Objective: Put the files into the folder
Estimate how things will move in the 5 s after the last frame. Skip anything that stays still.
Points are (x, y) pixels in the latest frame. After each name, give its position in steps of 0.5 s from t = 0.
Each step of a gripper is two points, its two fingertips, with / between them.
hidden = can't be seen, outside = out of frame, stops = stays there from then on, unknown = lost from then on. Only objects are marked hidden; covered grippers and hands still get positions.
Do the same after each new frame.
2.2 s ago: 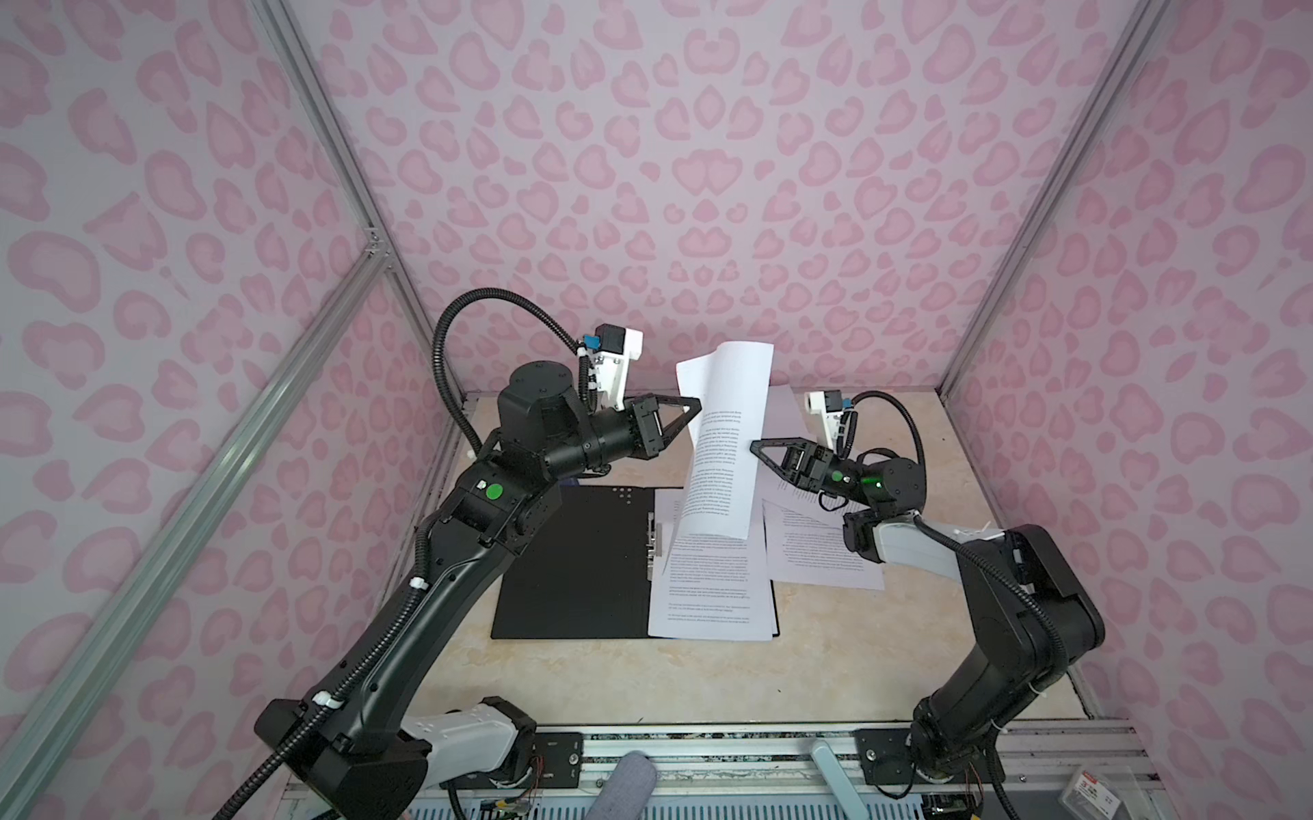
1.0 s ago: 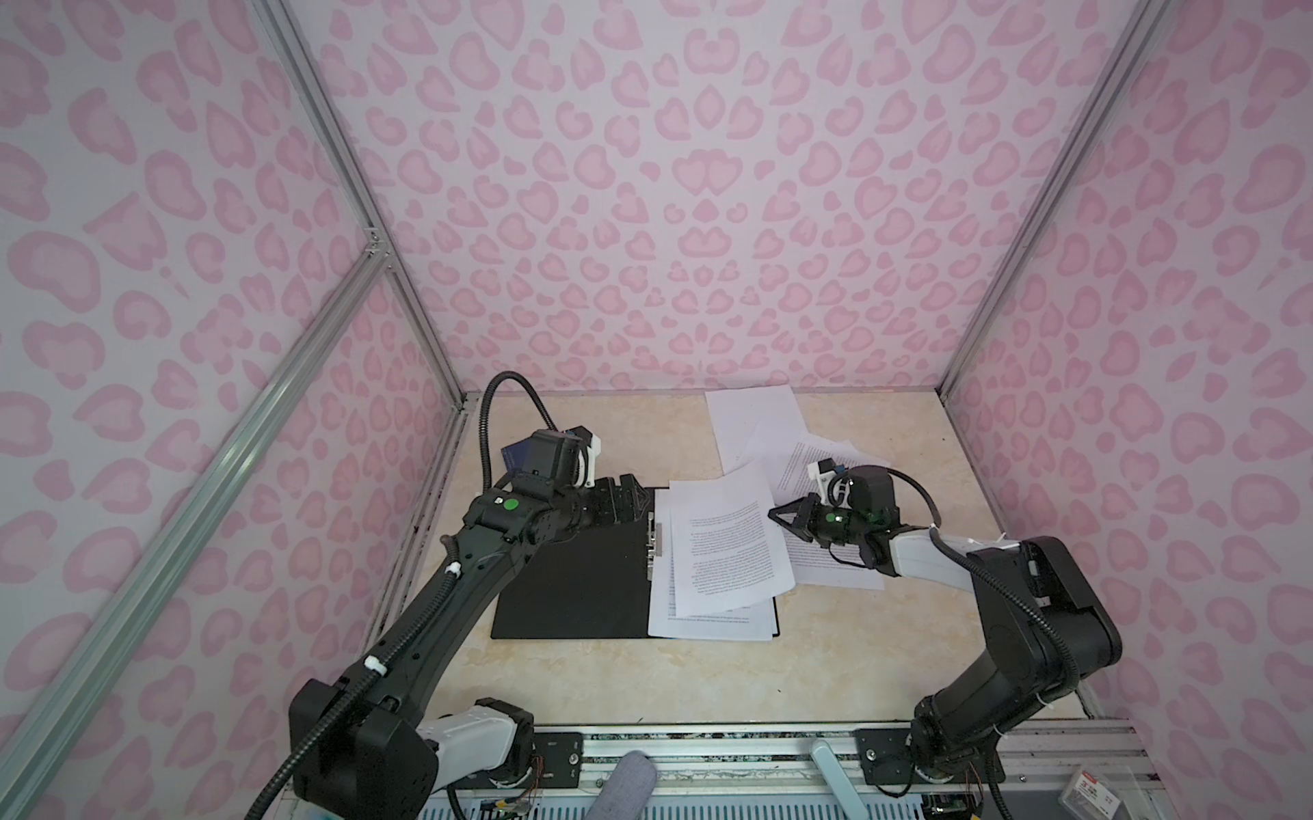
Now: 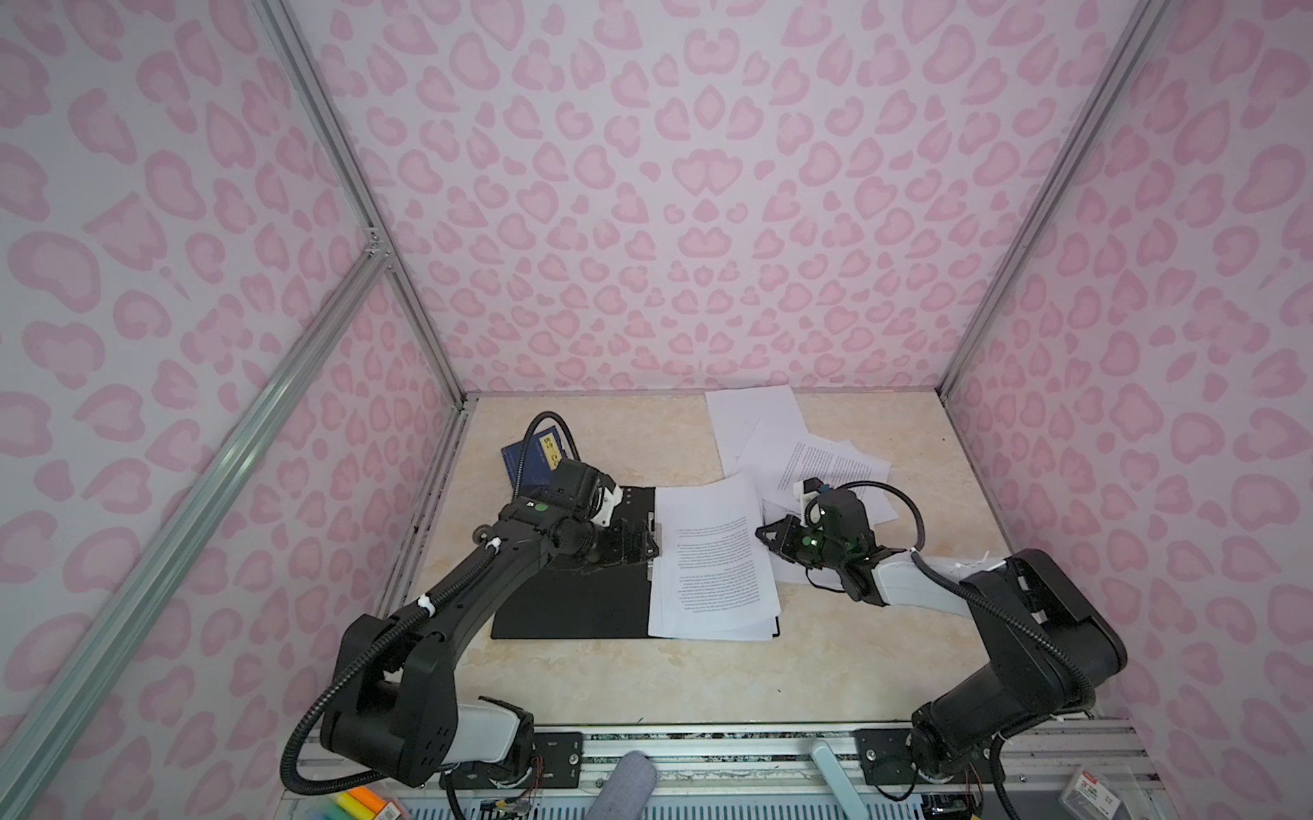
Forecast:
robot's left gripper: (612, 560)/(657, 551) (614, 561)/(659, 551) (616, 560)/(660, 551) (616, 560)/(660, 550) (614, 568)/(658, 554) (616, 566)/(659, 552) (617, 566)/(660, 551) (618, 566)/(660, 551) (652, 547)/(695, 540) (751, 543)/(797, 544) (800, 550)/(845, 553)
robot's right gripper: (757, 531)/(757, 531) (753, 534)/(753, 534) (750, 539)/(751, 539) (758, 525)/(781, 538) (743, 500)/(772, 511) (738, 496)/(764, 506) (733, 491)/(757, 501) (733, 491)/(759, 502) (818, 474)/(846, 490) (849, 505)/(876, 525) (860, 531)/(891, 562)

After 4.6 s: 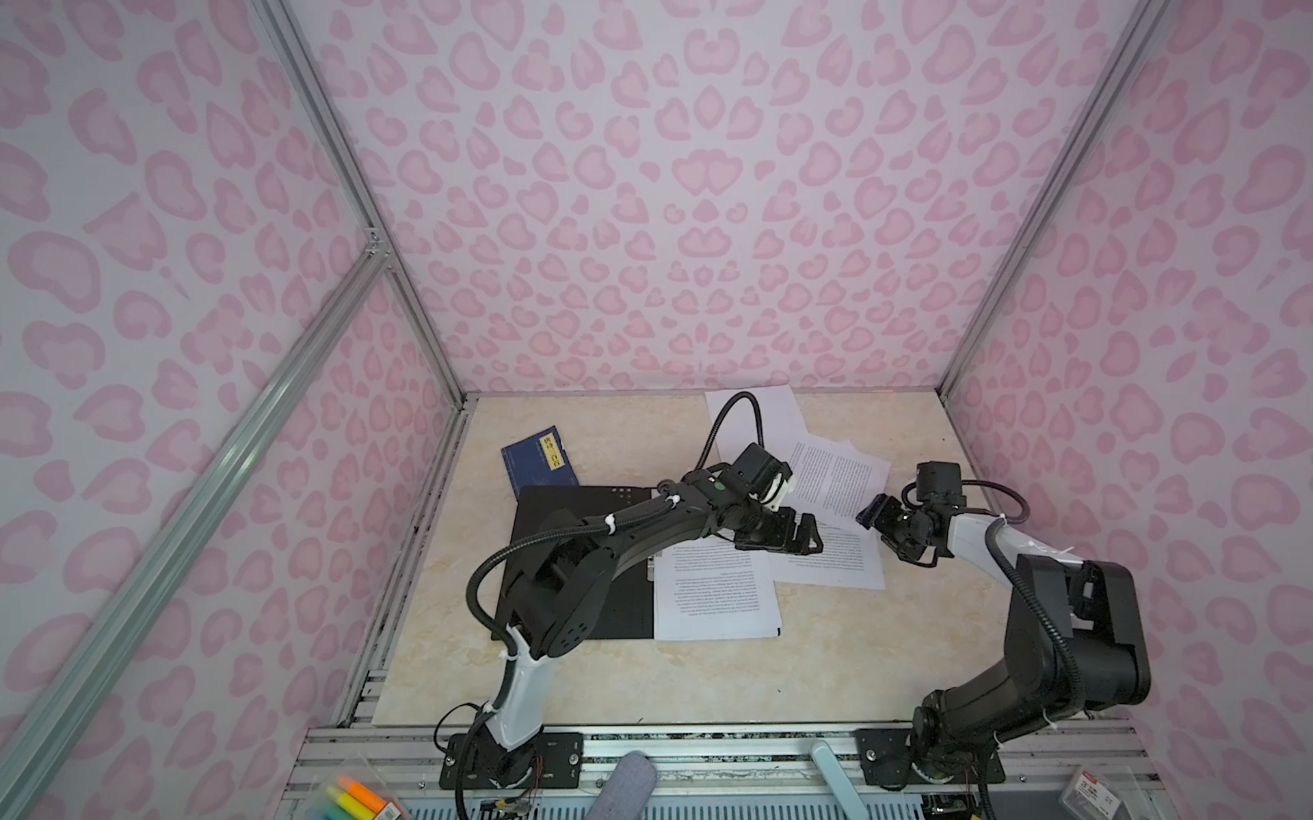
printed paper sheet: (823, 535) (825, 535) (829, 537) (826, 537) (820, 537) (821, 537) (825, 536) (831, 534) (864, 520) (898, 505) (847, 492)
robot's left gripper: (775, 544)/(821, 547) (803, 556)/(847, 558) (814, 568)/(857, 573) (812, 567)/(854, 573) (788, 568)/(827, 574) (788, 567)/(827, 573) (788, 567)/(826, 572) (789, 571)/(832, 577) (842, 529)/(887, 543) (756, 518)/(799, 555) (651, 535)/(700, 572)
robot's right gripper: (857, 517)/(884, 539) (863, 538)/(894, 570) (858, 525)/(882, 552) (841, 531)/(859, 560) (841, 505)/(855, 531) (837, 524)/(849, 545) (844, 544)/(848, 550) (877, 545)/(878, 546) (933, 527)/(934, 528) (928, 494)/(929, 495) (819, 446)/(820, 447)

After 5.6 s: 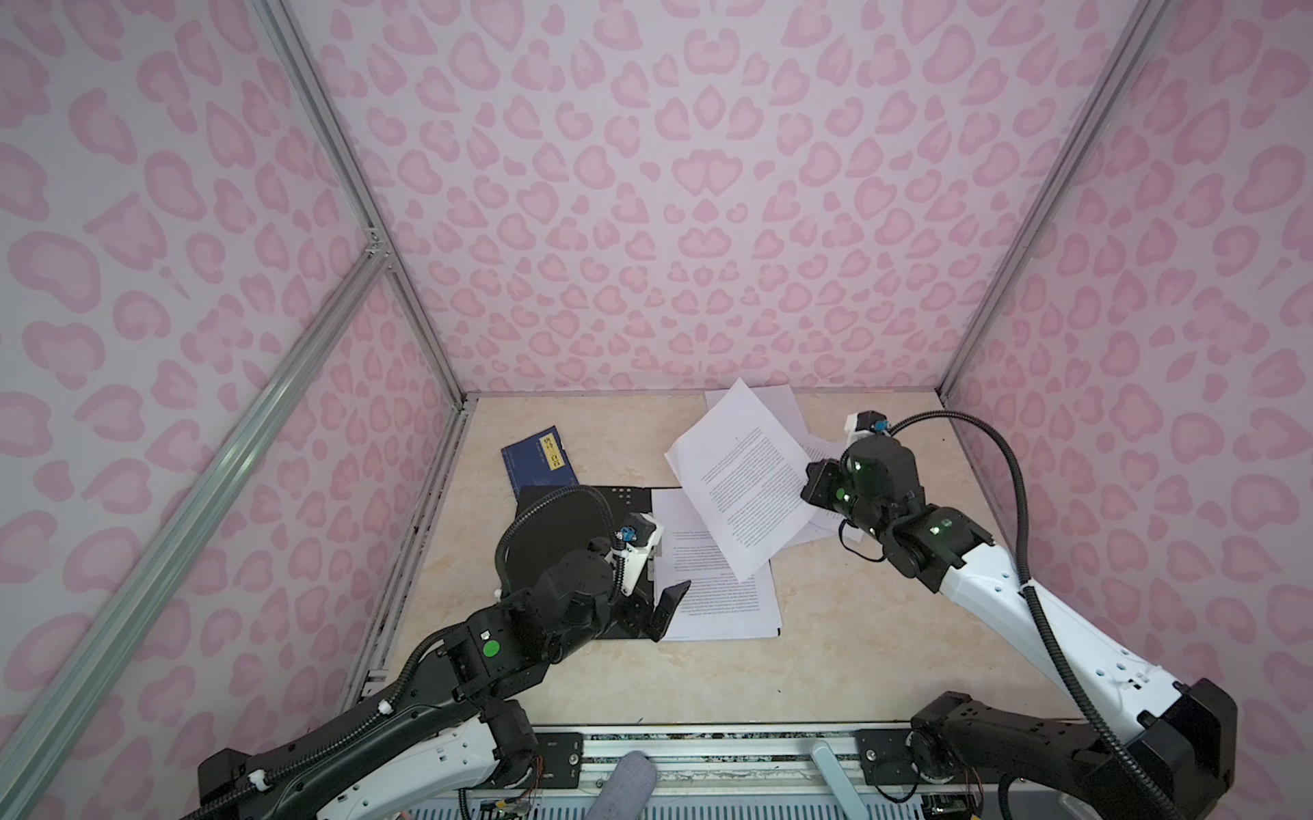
printed paper sheet: (743, 478) (742, 543) (724, 550) (718, 555) stops
robot's left gripper: (638, 544)/(688, 582) (641, 557)/(689, 597) (645, 564)/(691, 605) (644, 571)/(690, 609) (610, 588)/(662, 613) stops
robot's right gripper: (806, 467)/(808, 467) (802, 533)/(804, 534) (782, 542)/(783, 543) (769, 553)/(771, 554) (762, 561)/(764, 562) (755, 563)/(757, 564) (754, 565)/(756, 566) (755, 569)/(756, 569) (755, 573)/(757, 574) stops

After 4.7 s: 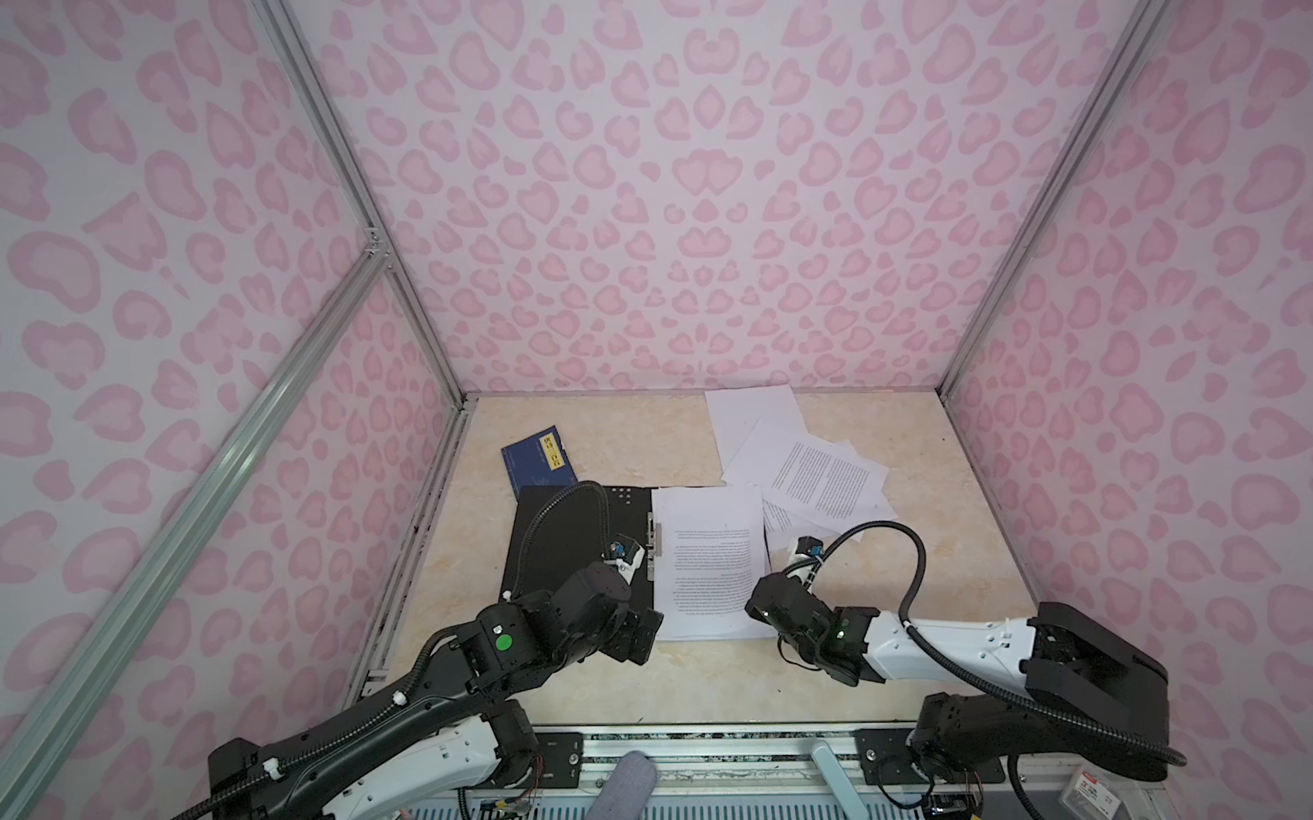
robot's left gripper: (609, 592)/(661, 617) (608, 592)/(660, 616) (598, 569)/(653, 574) (623, 510)/(669, 501) (646, 499)/(687, 489) (657, 496)/(698, 486) (656, 495)/(696, 484) (614, 499)/(656, 485) (598, 546)/(641, 532) stops
robot's right gripper: (760, 581)/(761, 582) (756, 581)/(759, 583) (764, 554)/(805, 574) (740, 503)/(780, 512) (739, 501)/(774, 510) (730, 500)/(761, 509) (727, 501)/(760, 509) (734, 504)/(769, 512) (723, 505)/(756, 513) stops

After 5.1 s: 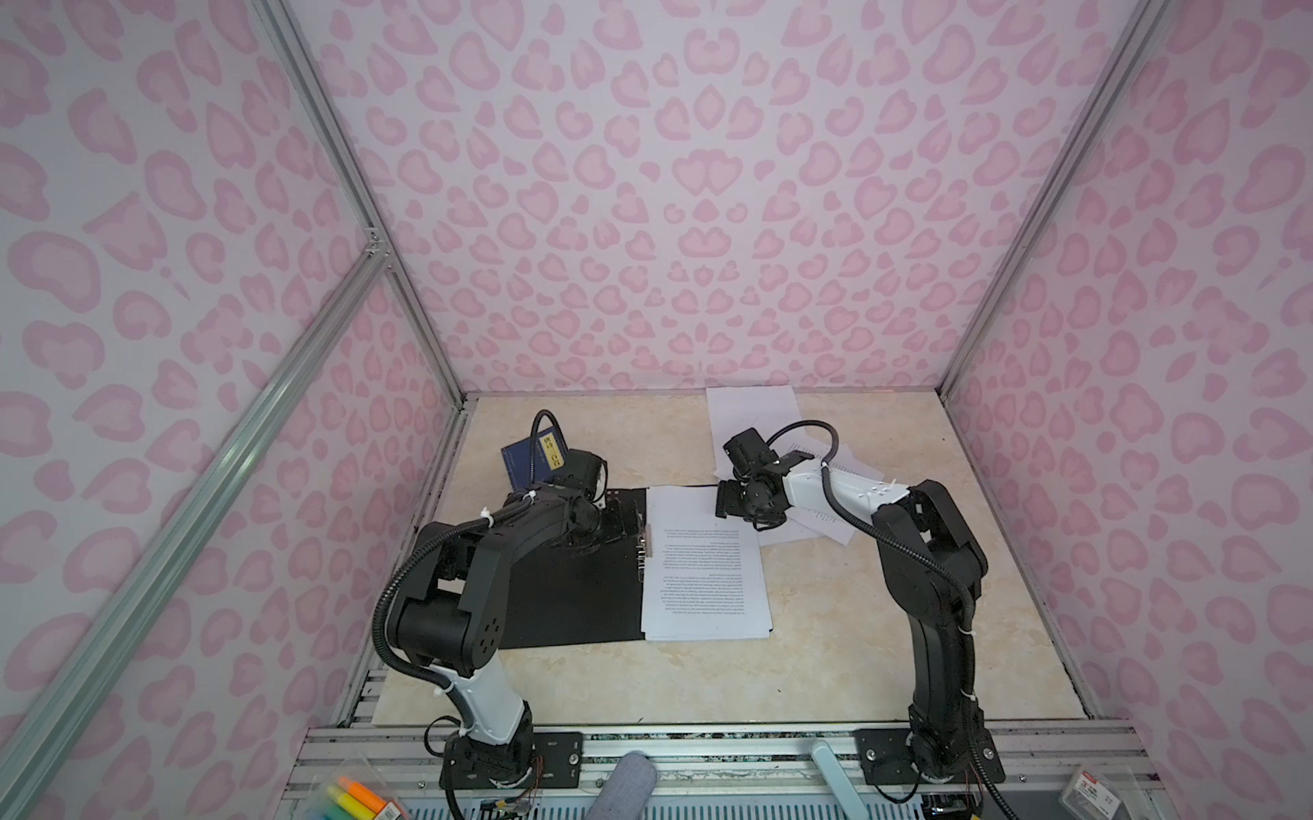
printed paper sheet: (806, 484) (806, 484) (806, 484) (806, 484) (808, 490) (827, 525) (840, 527) (839, 524) (829, 513) (820, 508) (815, 508)
printed paper sheet: (812, 496) (812, 496) (812, 496) (812, 496) (810, 502) (821, 533) (829, 541) (830, 540) (828, 535) stops
robot's left gripper: (601, 544)/(644, 528) (602, 544)/(644, 528) (604, 543)/(646, 527) (606, 511)/(649, 495) (691, 530)/(736, 523) (742, 540)/(787, 534) (791, 549)/(828, 541) (800, 567)/(836, 556) (812, 562)/(846, 548) (818, 546)/(848, 528) (818, 542)/(831, 532)
robot's right gripper: (720, 508)/(757, 514) (713, 504)/(748, 510) (722, 509)/(759, 516) (787, 490)/(824, 500) (806, 522)/(842, 533) (821, 559)/(855, 579) (867, 512)/(898, 535) (871, 525)/(902, 549) (862, 519)/(889, 543) (857, 515)/(881, 539) (856, 513)/(877, 537)

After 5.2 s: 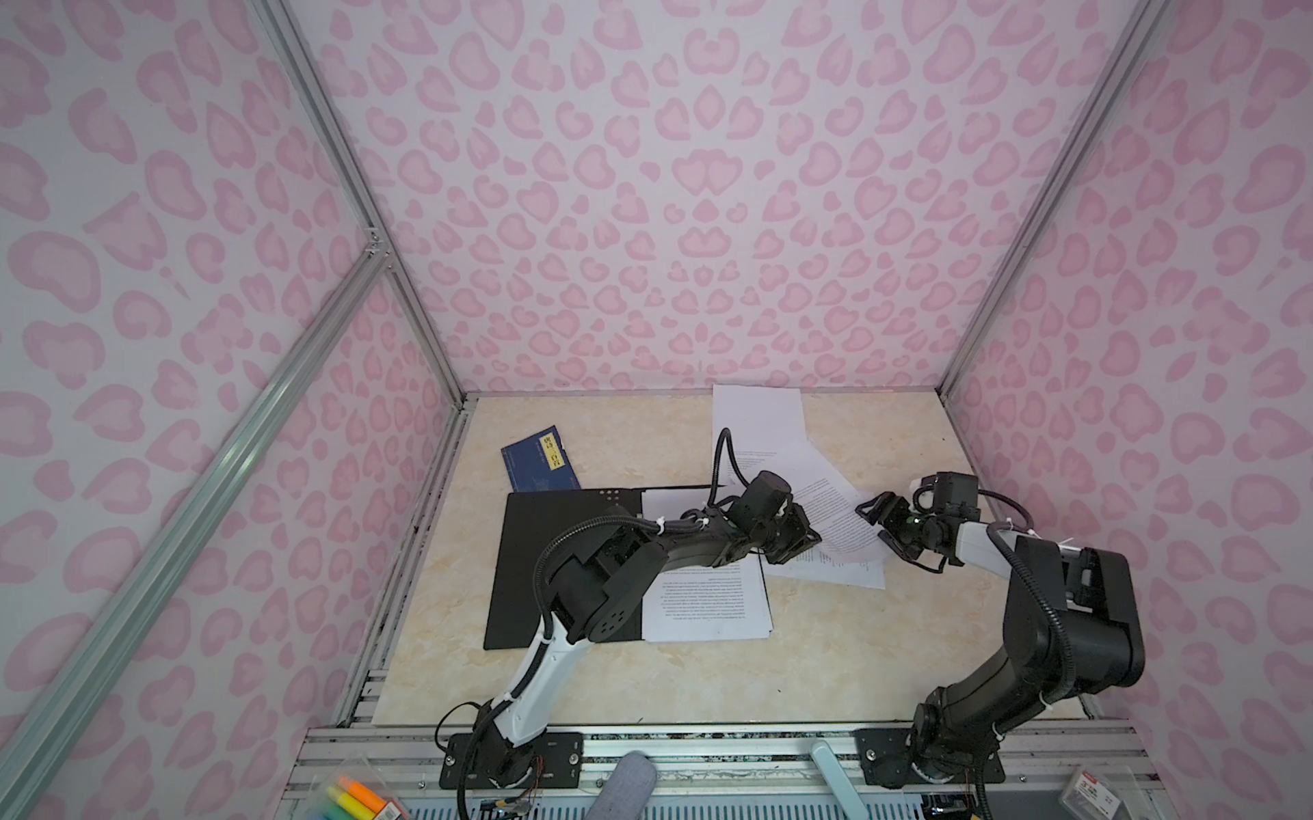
printed paper sheet: (812, 508) (826, 496) (814, 467) (824, 453) (830, 452) (817, 462) (796, 471) (787, 469) (785, 475) stops
robot's left gripper: (821, 540)/(824, 538) (851, 508)/(853, 507) (816, 464)/(817, 463) (815, 436)/(816, 435) (822, 427)/(822, 426) (802, 459)/(802, 458) (779, 476)/(779, 475) (766, 477)/(766, 477) (765, 476)/(766, 475) (760, 481)/(762, 479) (695, 489)/(720, 479)
robot's right gripper: (858, 512)/(879, 536) (882, 499)/(913, 531) (869, 484)/(884, 520) (847, 450)/(838, 486) (837, 445)/(819, 478) (837, 446)/(825, 465) (835, 442)/(822, 464) (825, 452)/(818, 464) (812, 462)/(810, 471) (809, 474)/(809, 475) (790, 470)/(790, 471)

